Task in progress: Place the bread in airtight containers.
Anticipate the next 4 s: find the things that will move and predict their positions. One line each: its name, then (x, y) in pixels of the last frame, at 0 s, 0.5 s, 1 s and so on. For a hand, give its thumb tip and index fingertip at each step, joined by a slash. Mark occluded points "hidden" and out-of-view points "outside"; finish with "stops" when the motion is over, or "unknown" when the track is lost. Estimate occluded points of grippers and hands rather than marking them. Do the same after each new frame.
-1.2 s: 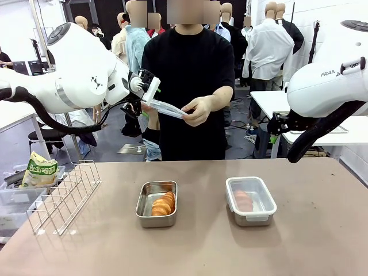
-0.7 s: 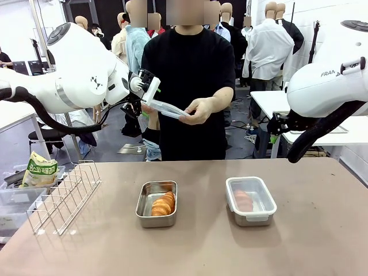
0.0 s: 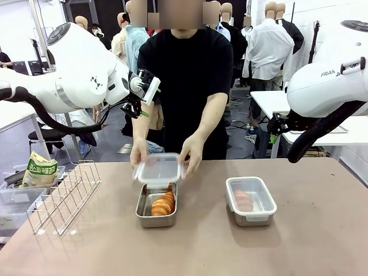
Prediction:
clear plastic container lid: (159, 169) (157, 194) (157, 198) stops
human hand on the left: (144, 160)/(133, 166) (144, 184)/(130, 190) (143, 189)/(135, 196) (145, 179)/(136, 189) (148, 167)/(136, 180) (154, 161)/(156, 175) (155, 159)/(159, 168) (152, 159)/(153, 166) (150, 159)/(147, 164)
human hand on the right: (180, 162)/(187, 175) (176, 186)/(185, 200) (174, 190)/(182, 200) (172, 193)/(179, 204) (168, 197)/(177, 210) (152, 193)/(158, 209) (170, 158)/(175, 165) (195, 157)/(199, 163) (219, 157)/(223, 161)

